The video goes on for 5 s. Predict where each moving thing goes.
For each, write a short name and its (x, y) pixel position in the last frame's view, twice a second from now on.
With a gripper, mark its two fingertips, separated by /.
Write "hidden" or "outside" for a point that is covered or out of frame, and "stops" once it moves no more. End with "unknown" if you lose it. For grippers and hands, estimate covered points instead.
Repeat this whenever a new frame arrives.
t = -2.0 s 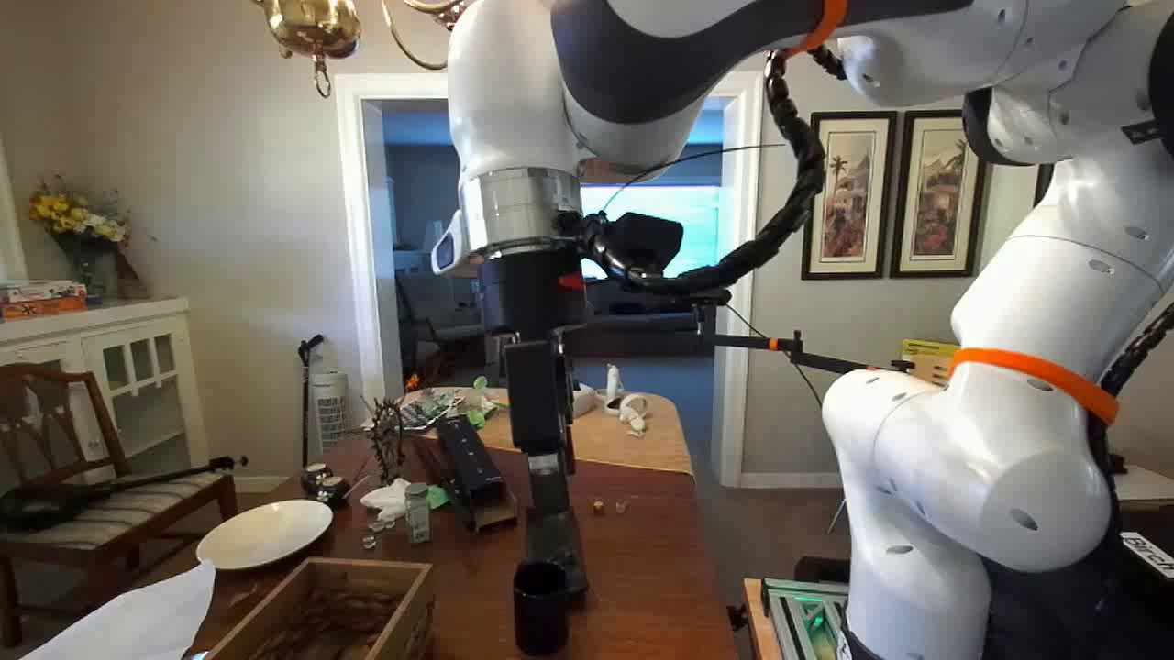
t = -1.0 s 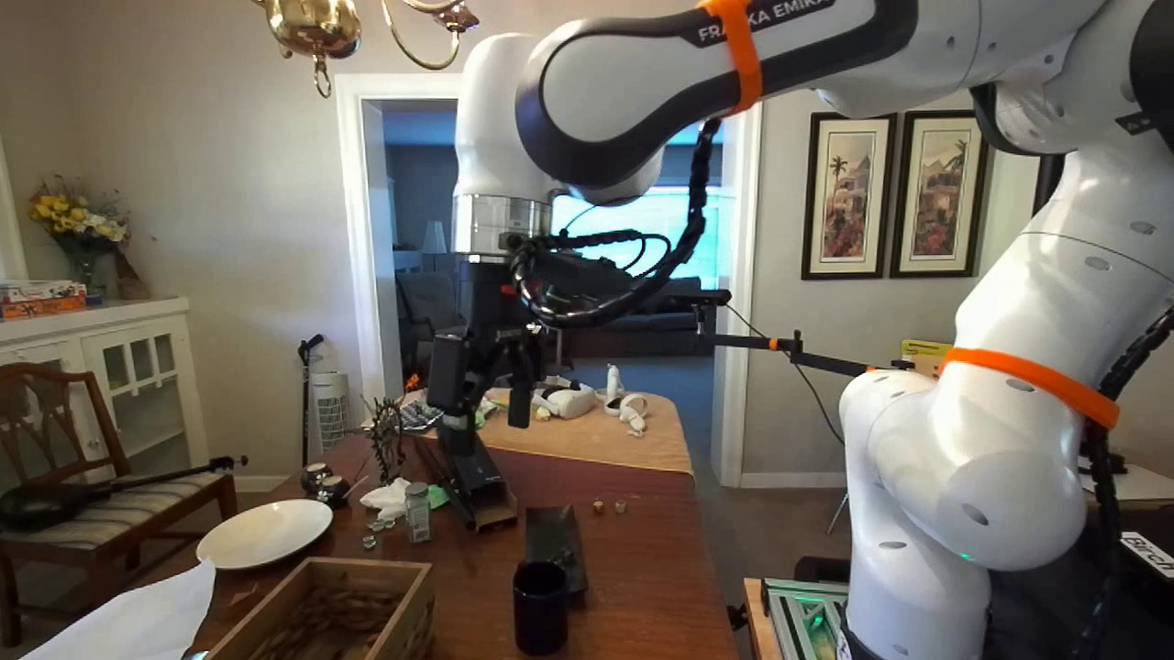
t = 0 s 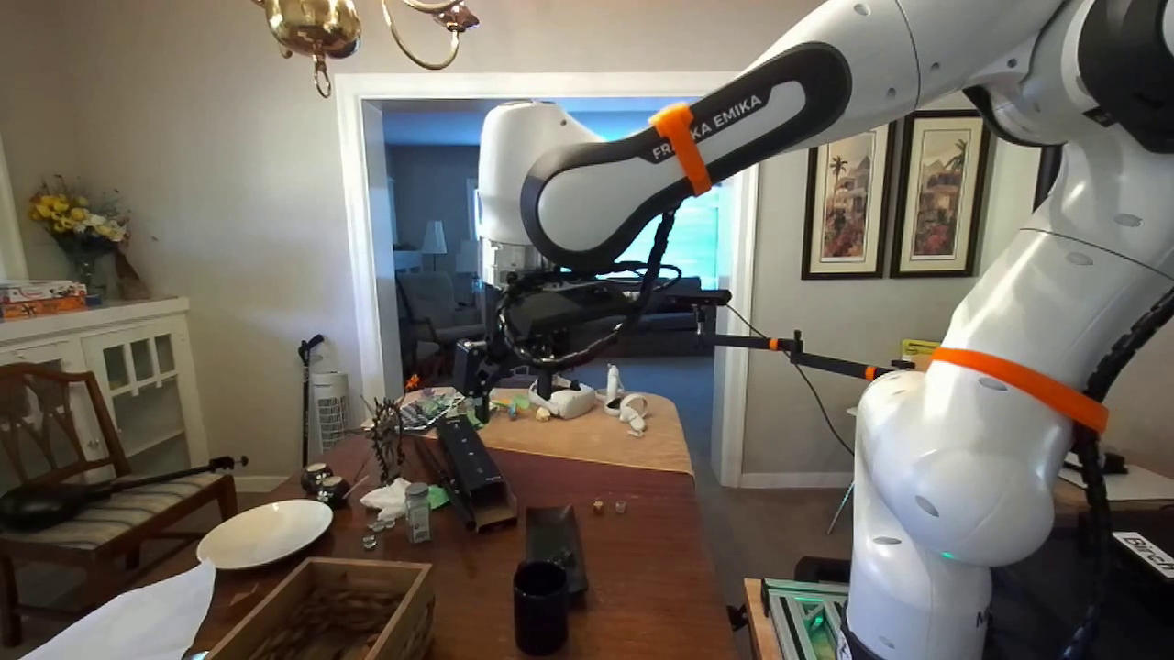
gripper: (542, 397)/(485, 419) (545, 392)/(487, 412) (569, 379)/(512, 393) (604, 398)/(550, 406) (605, 398)/(556, 403) (621, 401)/(575, 405) (622, 401)/(575, 405) (627, 418)/(582, 420) (618, 434)/(574, 431) (619, 447)/(576, 442) (631, 450)/(592, 449)

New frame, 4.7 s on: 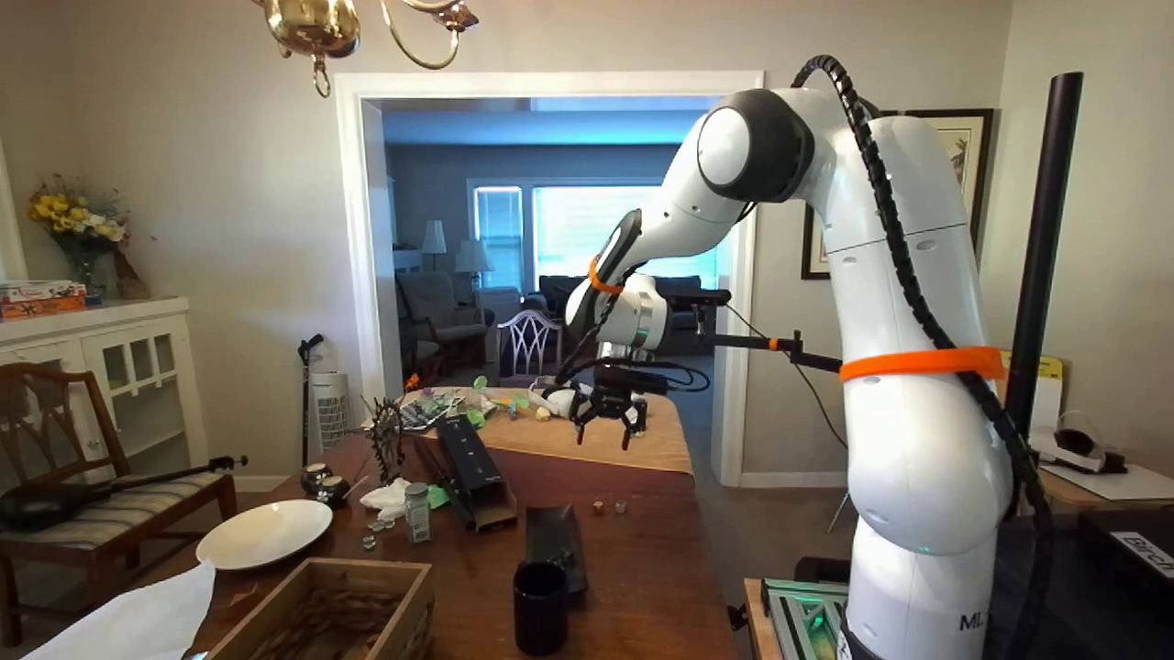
gripper: (624, 449)/(582, 444) (635, 449)/(598, 452) (636, 450)/(598, 453) (640, 462)/(602, 467) (642, 473)/(605, 480) (646, 477)/(612, 485) (652, 478)/(620, 490) (653, 486)/(622, 501) (651, 492)/(621, 507) (641, 496)/(610, 510) (631, 503)/(611, 511)

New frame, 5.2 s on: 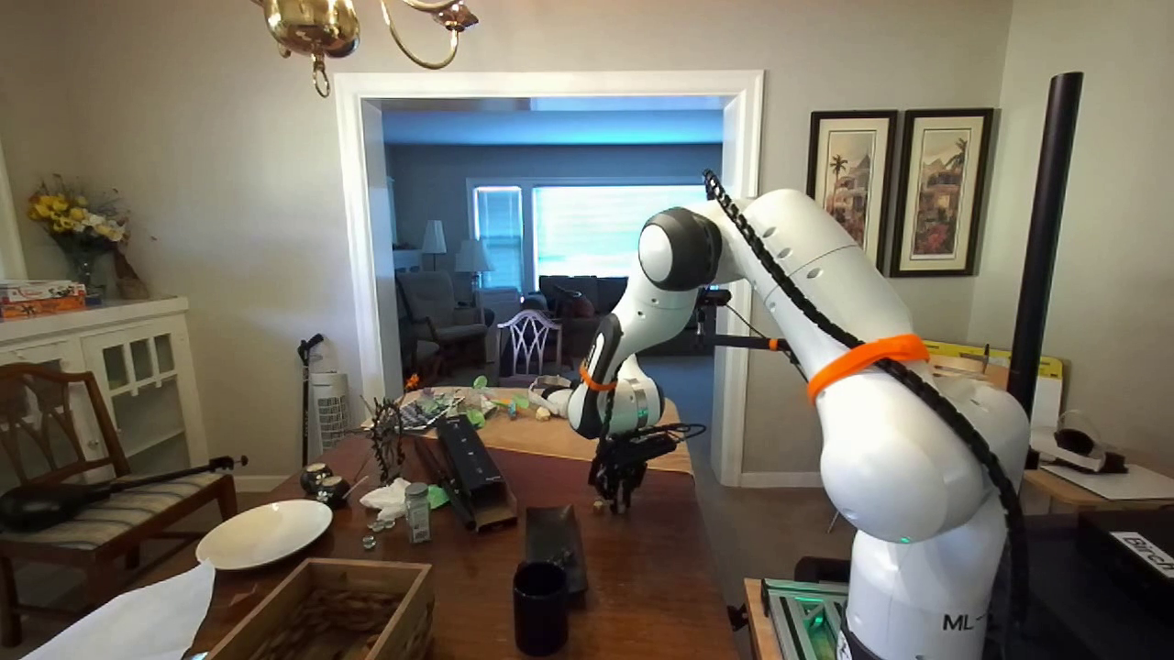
small brown die: (620, 506) (611, 503) (602, 500) (593, 495) (588, 497) stops
gripper: (627, 505)/(615, 511) (624, 505)/(614, 510) (607, 498)/(596, 501) (598, 494)/(587, 497) (595, 496)/(584, 498) stops

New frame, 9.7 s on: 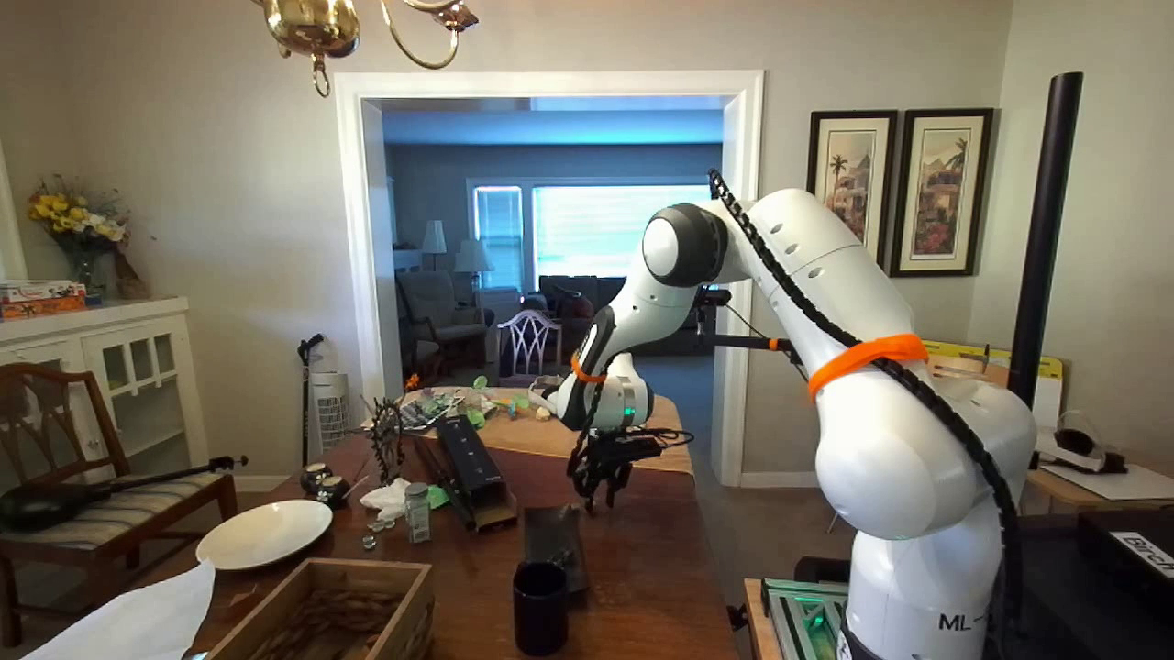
small golden die: (591, 506) (591, 506) (591, 506) (591, 506) (591, 506) (602, 504) (617, 501) (612, 496) (586, 491) (566, 488) (557, 489)
small brown die: (593, 510) (593, 510) (592, 509) (591, 508) (592, 508) (605, 506) (620, 502) (613, 498) (586, 493) (566, 490) (557, 491)
gripper: (610, 505)/(590, 510) (609, 507)/(588, 513) (613, 500)/(580, 509) (598, 502)/(580, 507) (598, 502)/(579, 507) (625, 502)/(598, 510) (626, 500)/(618, 502) (625, 500)/(617, 502) (584, 495)/(575, 497) (570, 489)/(562, 490) (563, 493)/(555, 495)

